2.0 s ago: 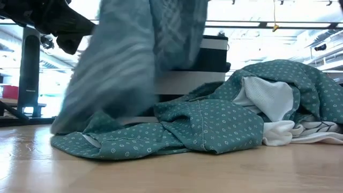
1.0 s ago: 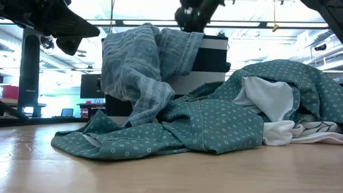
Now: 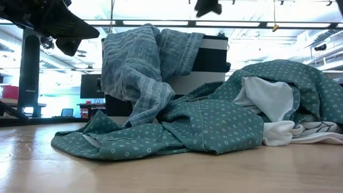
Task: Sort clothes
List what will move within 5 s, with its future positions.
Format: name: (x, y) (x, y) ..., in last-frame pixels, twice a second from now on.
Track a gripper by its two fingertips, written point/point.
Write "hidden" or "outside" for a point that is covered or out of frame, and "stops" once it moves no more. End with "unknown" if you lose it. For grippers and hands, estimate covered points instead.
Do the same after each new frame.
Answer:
blue plaid shirt: (148, 69) (148, 69) (147, 69) (140, 72) (147, 49) (152, 29) hidden hidden hidden hidden hidden
robot's right gripper: (196, 11)/(197, 17) (190, 17)/(190, 24) (149, 58)/(153, 64) (121, 60)/(121, 61) outside (169, 2)/(169, 2) (161, 52)/(162, 53) (163, 86)/(169, 91) (174, 44)/(180, 52) (214, 21)/(218, 31) (248, 42)/(250, 53)

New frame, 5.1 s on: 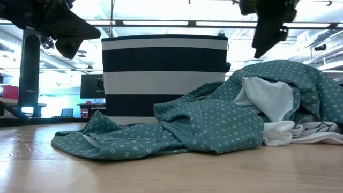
green patterned shirt: (215, 114) (215, 114) (215, 114) (215, 114) (216, 113) (213, 108) (205, 95) (207, 83) (192, 94) (174, 100) (165, 104)
robot's left gripper: (99, 33)/(99, 33) (128, 45)/(128, 44) (176, 45)/(177, 38) (174, 76)/(178, 69) (162, 98)/(167, 95) (177, 100)/(178, 99) outside outside outside outside outside
robot's right gripper: (254, 48)/(256, 58) (259, 41)/(261, 48) (254, 41)/(258, 46) (259, 38)/(260, 44) (260, 36)/(261, 42) (260, 36)/(261, 42) (258, 36)/(259, 43) (243, 18)/(242, 29) (203, 38)/(205, 45) (171, 76)/(176, 81) (138, 42)/(138, 43)

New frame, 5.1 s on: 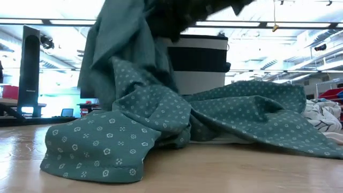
green patterned shirt: (163, 105) (163, 105) (153, 82) (150, 75) (151, 79) stops
robot's left gripper: outside outside outside outside (154, 22)/(154, 22) (150, 28)/(153, 22) (130, 19)/(134, 13) outside (112, 14)/(112, 2) (96, 31)/(95, 21) (94, 51)/(94, 44)
robot's right gripper: (134, 32)/(134, 32) outside outside (167, 25)/(167, 25) (166, 31)/(166, 31) (172, 37)/(172, 37) (178, 30)/(179, 31) (186, 27)/(188, 30) (213, 11)/(214, 18) (249, 33)/(247, 39) (212, 71)/(213, 74)

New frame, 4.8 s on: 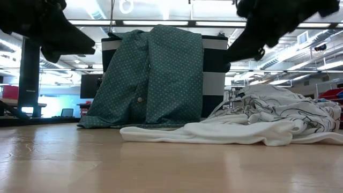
green patterned shirt: (151, 79) (149, 79) (141, 74) (136, 53) (141, 52) (144, 60) stops
robot's right gripper: (226, 55)/(225, 60) (193, 93)/(197, 94) (144, 53)/(144, 53) outside outside (167, 58)/(167, 58) (158, 88)/(165, 93) (169, 40)/(174, 47) (179, 33)/(186, 37) (193, 40)/(198, 46) (168, 20)/(168, 22)

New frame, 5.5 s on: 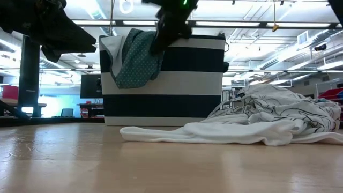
green patterned shirt: (142, 61) (139, 47) (137, 36) hidden hidden hidden hidden hidden hidden hidden hidden
robot's left gripper: (95, 48)/(95, 41) (95, 49)/(95, 42) (95, 49)/(95, 41) (95, 49)/(95, 41) (95, 48)/(95, 41) (95, 48)/(95, 41) (95, 49)/(95, 41) (95, 49)/(95, 42) (95, 48)/(95, 41) (100, 37)/(98, 28) (129, 42)/(127, 33)
robot's right gripper: (153, 53)/(152, 52) (128, 30)/(128, 30) (163, 22)/(163, 22) (174, 63)/(174, 63) (175, 63)/(175, 63) (153, 48)/(153, 48) (164, 103)/(164, 103) (168, 64)/(168, 64) (195, 9)/(195, 9) (250, 21)/(250, 21) (269, 39)/(269, 39)

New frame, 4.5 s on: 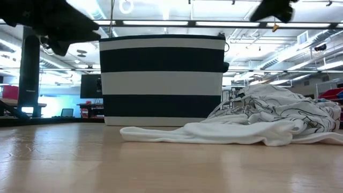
white garment with black lines: (280, 109) (280, 109) (280, 109) (279, 105) (263, 86) (216, 53) (185, 23) (177, 25) (182, 44) (186, 56) (188, 59)
robot's left gripper: (100, 37)/(98, 28) (129, 42)/(127, 33) (132, 42)/(130, 33) (132, 42)/(130, 33) (131, 44)/(130, 35) (132, 44)/(130, 35) (132, 44)/(130, 34) (132, 46)/(130, 38) stops
robot's right gripper: (250, 21)/(250, 21) (269, 39)/(269, 39) (280, 82)/(279, 86) (273, 106)/(272, 106) (244, 22)/(244, 22) outside outside outside (166, 16)/(166, 16) (176, 75)/(179, 77) (185, 88)/(192, 92)

